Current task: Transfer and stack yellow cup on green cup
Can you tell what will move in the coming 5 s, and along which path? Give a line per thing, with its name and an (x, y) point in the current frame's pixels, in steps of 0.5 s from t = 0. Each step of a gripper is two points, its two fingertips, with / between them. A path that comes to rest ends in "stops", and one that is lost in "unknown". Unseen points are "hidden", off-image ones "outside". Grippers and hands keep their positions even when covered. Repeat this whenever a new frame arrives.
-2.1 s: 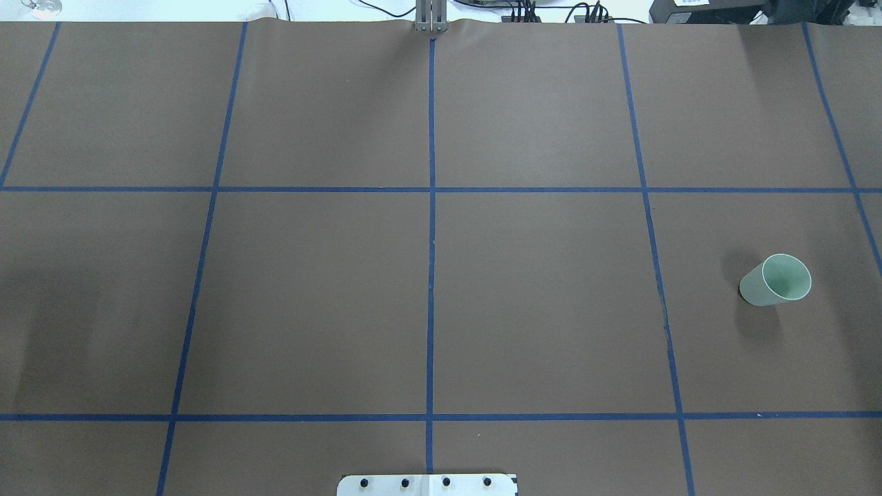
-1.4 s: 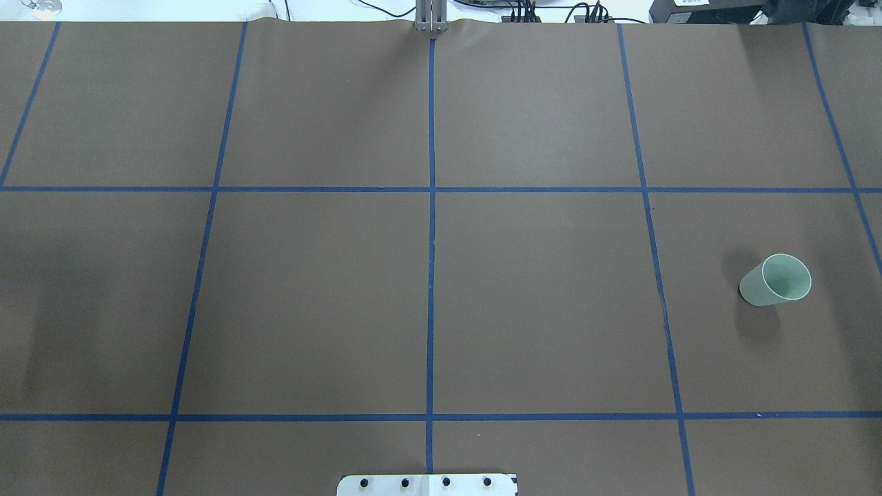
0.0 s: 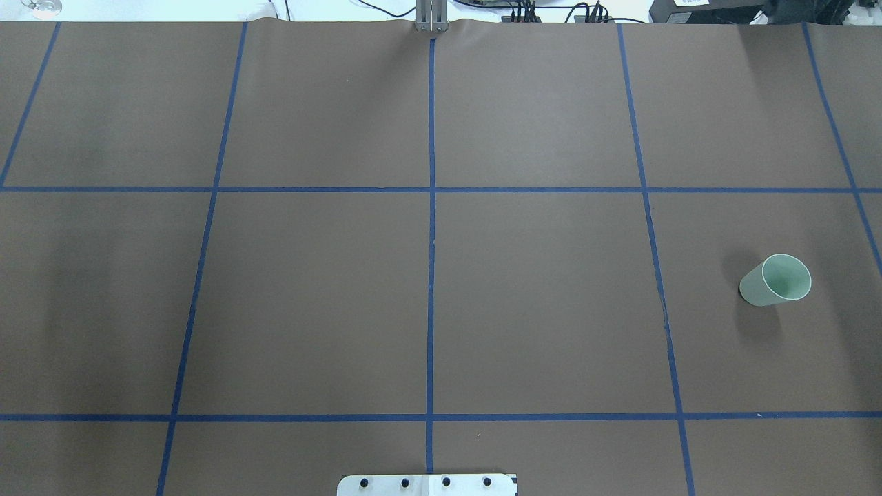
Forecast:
yellow cup: hidden hidden hidden hidden (19, 33) (124, 69) (291, 127) (355, 163) (417, 199) (427, 192) (423, 185)
robot's left gripper: outside outside outside outside outside (136, 55)/(172, 73) (298, 120)/(324, 154) (403, 196)/(414, 241) (441, 195)/(445, 249) (445, 174)/(451, 230) (437, 169)/(446, 223)
robot's right gripper: outside outside outside outside outside outside outside (772, 73)/(807, 70) (615, 69)/(660, 81) (490, 123)/(549, 147) (446, 145)/(509, 173)

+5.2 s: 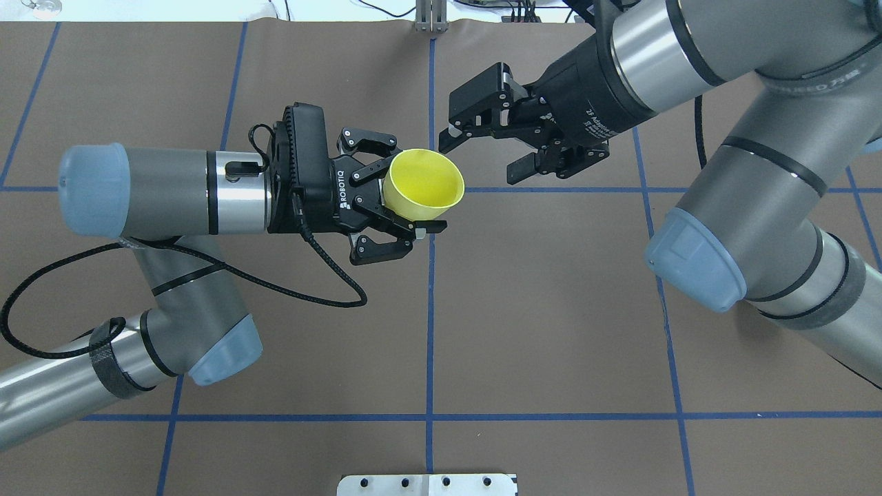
yellow cup: (422, 185) (422, 185) (422, 185) (422, 186) (421, 187) (420, 188) (420, 189) (420, 190) (419, 189) (424, 187) (475, 153)
robot's left gripper: (437, 170)/(446, 223) (437, 169)/(446, 223) (437, 169)/(446, 223) (436, 170)/(446, 223) (435, 171)/(445, 225) (436, 172)/(445, 226) (435, 173)/(444, 227) (436, 175)/(445, 228) (432, 169)/(442, 232) (420, 163)/(433, 234) (415, 152)/(431, 222)
robot's right gripper: (442, 148)/(505, 176) (439, 161)/(499, 186) (436, 168)/(496, 192) (432, 176)/(492, 199) (433, 187)/(494, 205) (430, 194)/(488, 209) (432, 196)/(470, 206) (433, 195)/(456, 202) (443, 197)/(446, 198) (450, 195)/(454, 196) (496, 162)/(499, 163)

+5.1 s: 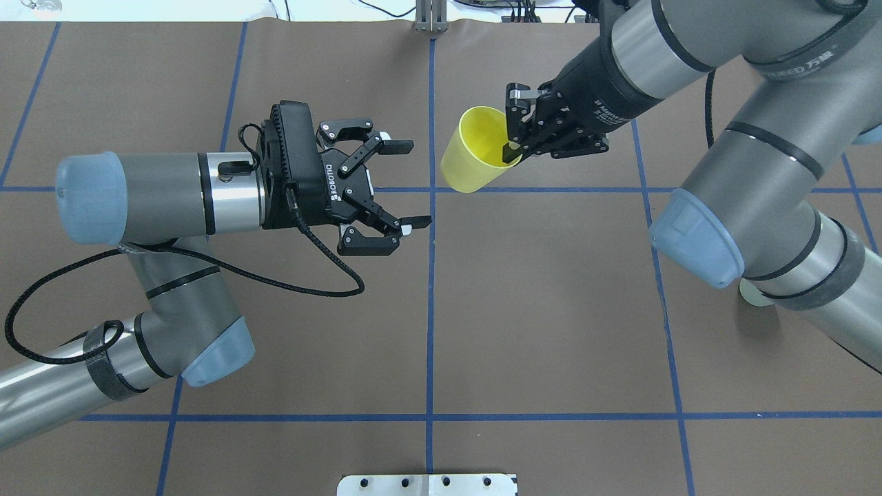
yellow cup: (481, 149) (568, 137) (655, 126) (738, 150) (821, 183) (836, 211) (843, 238) (839, 258) (826, 265) (815, 267) (803, 267)
robot's left gripper: (413, 149)/(430, 219) (362, 124)/(386, 185) (236, 91)/(268, 141) (58, 69)/(102, 116) outside outside outside outside outside stops
robot's right gripper: (504, 158)/(507, 159) (586, 132)/(588, 133) (675, 127)/(677, 127) (782, 153)/(784, 153) (847, 182)/(849, 181) (881, 202)/outside outside (856, 255)/(858, 254) (848, 260)/(851, 259) (826, 263)/(828, 263) (822, 263)/(824, 262)

